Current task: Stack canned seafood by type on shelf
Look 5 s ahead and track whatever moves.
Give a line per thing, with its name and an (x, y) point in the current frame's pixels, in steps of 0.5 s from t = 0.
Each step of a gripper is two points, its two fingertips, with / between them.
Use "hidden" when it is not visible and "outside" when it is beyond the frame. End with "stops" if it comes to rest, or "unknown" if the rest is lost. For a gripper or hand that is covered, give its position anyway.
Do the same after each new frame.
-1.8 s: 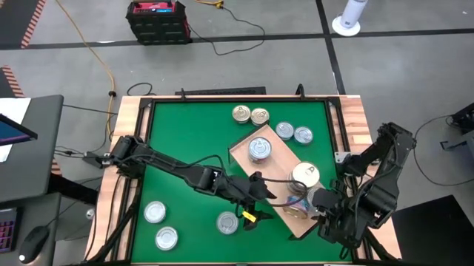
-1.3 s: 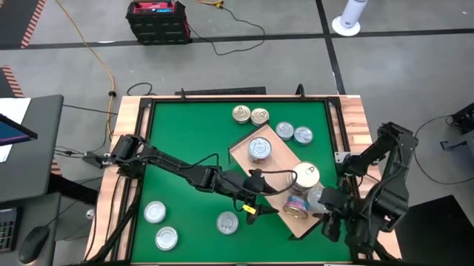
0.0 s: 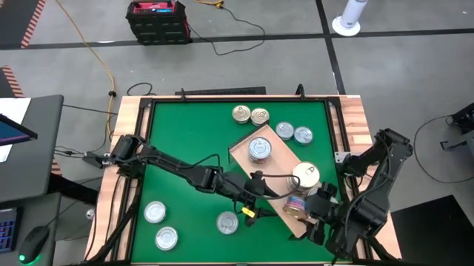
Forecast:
gold-lidded can with pink and blue label: (295, 206) (292, 208) (291, 208) (300, 196) (318, 165) (315, 173) (311, 173) (307, 172) (306, 168) (309, 174) (310, 174)
robot's left gripper: (279, 197)/(277, 214) (275, 203)/(272, 219) (273, 201)/(271, 216) (274, 188)/(271, 203) (276, 184)/(275, 199) (279, 176)/(278, 191) stops
robot's right gripper: (299, 218)/(305, 197) (295, 216)/(300, 201) (296, 215)/(301, 203) (307, 199)/(309, 185) (326, 168)/(327, 158) (323, 173)/(323, 166) (318, 171)/(319, 166) (314, 171)/(315, 166) (312, 179)/(315, 174) (318, 182)/(320, 177) (320, 184)/(323, 179)

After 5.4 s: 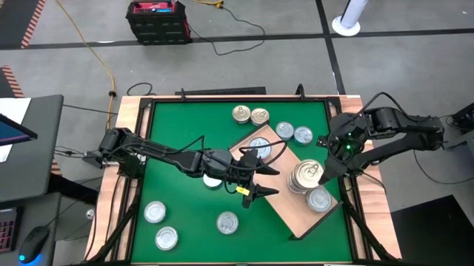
silver can with blue label: (213, 178) (213, 178) (213, 178) (213, 178) (213, 178) (213, 178) (213, 178) (213, 178) (209, 174) (202, 168) (196, 162)
robot's left gripper: (280, 175)/(279, 192) (280, 174)/(279, 191) (273, 172)/(272, 189) (257, 166)/(256, 184) (242, 173)/(242, 190) (217, 171)/(219, 185) (205, 143)/(213, 150) (199, 158)/(206, 165) (203, 166)/(207, 170) (200, 166)/(200, 166) (193, 155)/(193, 155)
robot's right gripper: (320, 184)/(322, 180) (322, 189)/(326, 185) (329, 173)/(331, 161) (318, 174)/(318, 161) (314, 177)/(314, 164) (318, 160)/(324, 150) (303, 138)/(313, 133) (298, 126)/(308, 120) (298, 118)/(308, 113) (295, 118)/(304, 113) (295, 119)/(303, 114)

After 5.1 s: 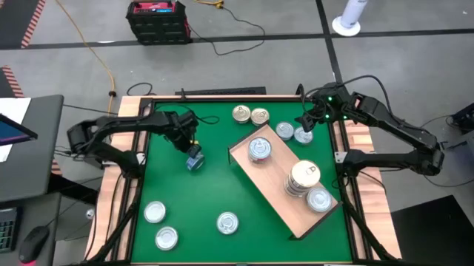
silver can with blue label: (195, 161) (192, 164) (190, 167) (190, 167) (204, 151) (235, 132) (254, 140) (257, 146) stops
robot's left gripper: (189, 151)/(189, 151) (190, 151)/(195, 155) (187, 156)/(196, 164) (186, 161)/(192, 168) (203, 152)/(205, 157) (238, 123)/(240, 131) (260, 141)/(258, 148) (261, 144)/(258, 151) (262, 144)/(258, 156) (262, 144)/(259, 157) (261, 147)/(258, 160)

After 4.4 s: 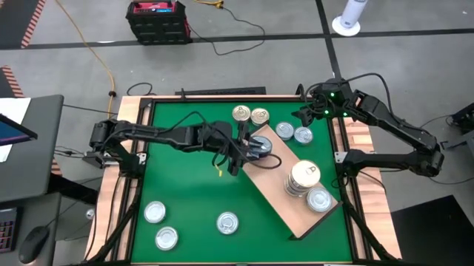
silver can with blue label: (227, 222) (227, 222) (227, 222) (227, 222) (227, 222) (226, 221) (225, 210) (229, 199) hidden hidden hidden
robot's left gripper: (263, 145)/(259, 158) (261, 145)/(258, 158) (229, 181)/(228, 193) (217, 203)/(222, 209) (220, 208)/(224, 214) (220, 212)/(220, 212) (200, 200)/(200, 200) (211, 195)/(215, 201) (229, 183)/(237, 198) (221, 195)/(227, 207) (217, 197)/(218, 204)

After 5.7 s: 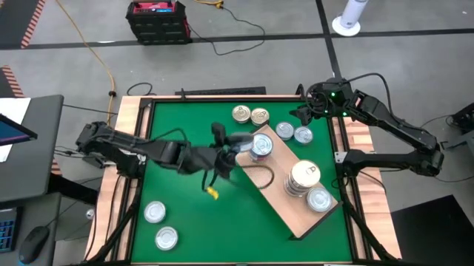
silver can with blue label: (241, 142) (260, 140) stops
silver can: (167, 238) (167, 238) (167, 238) (167, 238) (167, 238) (167, 238) (167, 238) (167, 238) (167, 238) (177, 228) (214, 185)
robot's left gripper: (242, 138)/(243, 145) (261, 137)/(259, 144) (263, 137)/(261, 144) (265, 136)/(262, 148) (263, 139)/(259, 152) (257, 141)/(254, 156) (190, 204)/(187, 217) (181, 223)/(178, 234) (176, 227)/(172, 233) (181, 217)/(179, 224) (178, 177)/(179, 181)

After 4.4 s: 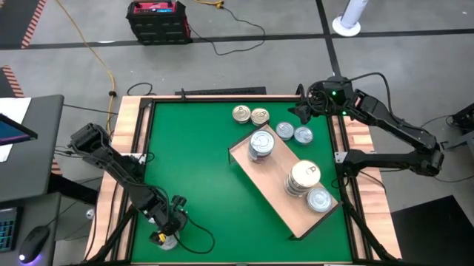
silver can: (168, 238) (213, 187) (218, 175) (221, 168) (219, 168) (202, 162) (205, 156) (206, 154) (205, 154) (202, 145) (200, 140)
robot's left gripper: (179, 223)/(176, 229) (177, 178)/(178, 182) (199, 167)/(201, 170) (213, 161)/(217, 164) (210, 163)/(210, 163) (194, 155)/(194, 155) (186, 144)/(186, 144) (194, 152)/(196, 154) (196, 154)/(196, 156) (184, 160)/(184, 160) (190, 142)/(193, 145)

